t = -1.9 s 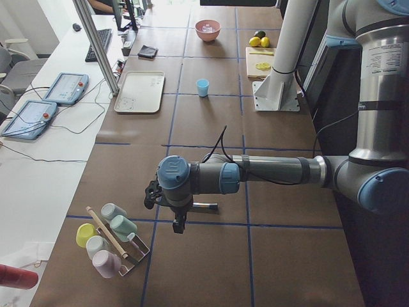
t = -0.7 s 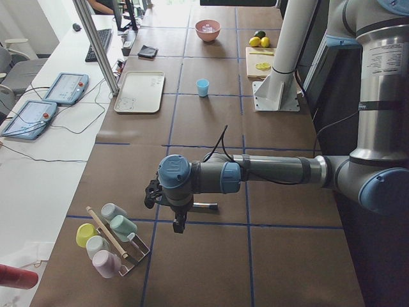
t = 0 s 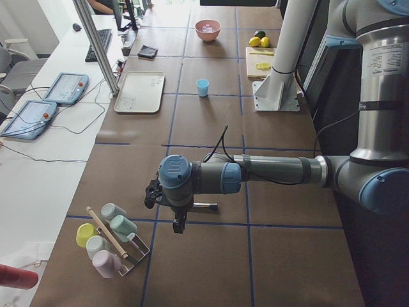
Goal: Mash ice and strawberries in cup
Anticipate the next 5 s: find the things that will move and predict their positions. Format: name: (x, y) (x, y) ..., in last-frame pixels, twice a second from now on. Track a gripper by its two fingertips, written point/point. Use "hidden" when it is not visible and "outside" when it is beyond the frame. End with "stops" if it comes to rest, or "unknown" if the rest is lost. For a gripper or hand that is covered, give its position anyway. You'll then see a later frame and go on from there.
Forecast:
clear ice cube: (210, 31) (210, 31) (210, 31) (210, 31) (210, 31) (210, 31) (210, 31) (210, 31) (209, 29) (207, 25) (205, 22)
robot's right gripper: outside (205, 5)/outside (206, 16)/(207, 10) (208, 23)/(209, 17) (209, 27)/(210, 22) (209, 30)/(209, 25) (209, 31)/(209, 26) (210, 31)/(210, 27) (210, 32)/(210, 28) (209, 26)/(209, 25) (201, 20)/(201, 19)

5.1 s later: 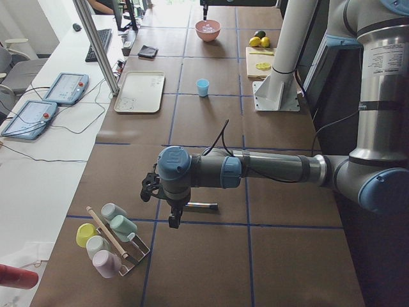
clear ice cube: (204, 20) (197, 35) (189, 49) (194, 62) (199, 76) hidden hidden hidden hidden hidden hidden
robot's left gripper: (177, 222)/(183, 199) (179, 218)/(184, 194) (179, 217)/(185, 193) (180, 217)/(185, 194) (180, 217)/(185, 193) (180, 217)/(185, 193) (180, 217)/(185, 193) (179, 217)/(185, 193) (179, 214)/(184, 191) (179, 212)/(185, 189) (183, 210)/(188, 187)
robot's right gripper: (198, 22)/(198, 21) (187, 38)/(187, 36) (190, 64)/(190, 62) (195, 77)/(195, 75) (200, 81)/(200, 79) (200, 81)/(200, 79) (199, 83)/(200, 75) (194, 77)/(196, 69) (191, 56)/(194, 48) (198, 33)/(199, 26) (205, 21)/(205, 14)

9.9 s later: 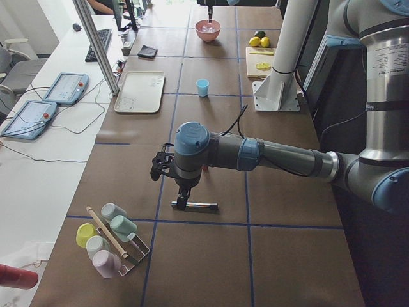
clear ice cube: (210, 23) (203, 17) (202, 38) (203, 61) (203, 77) (202, 80) hidden hidden hidden hidden hidden
robot's right gripper: (210, 20)/(210, 18) (203, 15)/(203, 14) (200, 35)/(200, 34) (202, 64)/(203, 62) (202, 78)/(203, 76) (202, 80)/(202, 78) (201, 81)/(202, 77) (201, 82)/(203, 76) (201, 82)/(203, 73) (200, 79)/(202, 70) (198, 53)/(200, 46)

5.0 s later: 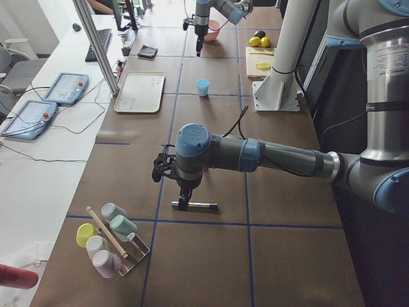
clear ice cube: hidden hidden hidden (204, 31) (204, 31) (204, 31) (204, 31) (203, 29) (201, 25) (198, 21) (199, 30)
robot's right gripper: (198, 53)/(200, 46) (200, 26)/(201, 19) (204, 21)/(204, 15) (205, 27)/(205, 21) (205, 29)/(205, 23) (204, 30)/(205, 24) (204, 30)/(205, 26) (204, 30)/(205, 27) (203, 28)/(203, 27) (201, 20)/(201, 19) (194, 26)/(194, 24)

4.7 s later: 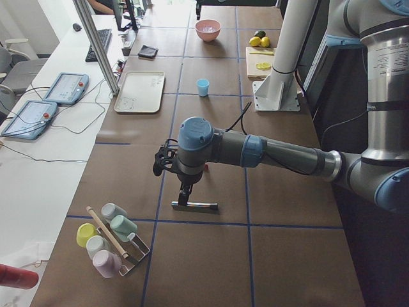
clear ice cube: (197, 20) (200, 39) (203, 58) (204, 74) (203, 80) (202, 81) hidden hidden hidden hidden hidden
robot's left gripper: (184, 203)/(190, 180) (186, 204)/(192, 181) (187, 204)/(192, 181) (186, 204)/(192, 181) (186, 204)/(192, 181) (186, 204)/(192, 181) (186, 204)/(192, 181) (186, 205)/(192, 181) (186, 204)/(192, 181) (186, 204)/(191, 181) (186, 185)/(190, 164)
robot's right gripper: (198, 20)/(198, 18) (194, 36)/(195, 35) (202, 61)/(203, 59) (204, 75)/(204, 73) (202, 79)/(203, 77) (202, 80)/(202, 78) (202, 80)/(202, 78) (201, 81)/(202, 78) (201, 82)/(202, 76) (199, 82)/(201, 73) (194, 76)/(196, 66)

